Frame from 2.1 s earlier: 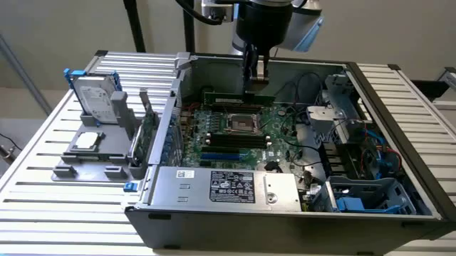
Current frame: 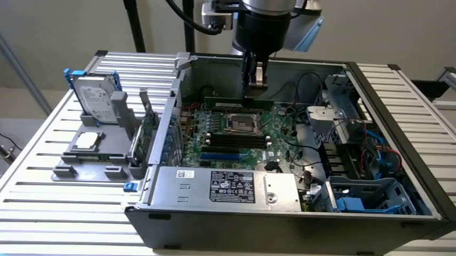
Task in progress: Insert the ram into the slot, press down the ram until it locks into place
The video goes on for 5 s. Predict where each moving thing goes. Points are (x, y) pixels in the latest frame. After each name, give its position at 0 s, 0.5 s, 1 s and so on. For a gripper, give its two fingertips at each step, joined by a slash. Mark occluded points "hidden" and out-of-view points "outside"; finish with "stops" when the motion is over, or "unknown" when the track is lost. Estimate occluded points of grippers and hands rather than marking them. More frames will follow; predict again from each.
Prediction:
green RAM stick: (239, 104) (239, 105) (239, 106) (239, 105) (239, 108) (239, 111) (240, 114) (240, 117) (240, 120) (240, 123) (240, 126)
gripper: (249, 94)/(249, 95) (248, 97)/(248, 97) (247, 96)/(247, 97) (249, 97)/(249, 97) (248, 100)/(248, 100) (247, 103)/(248, 104) (247, 106)/(247, 106) (247, 108)/(247, 109) (247, 111)/(247, 112) (246, 114)/(246, 115) (246, 117)/(246, 117)

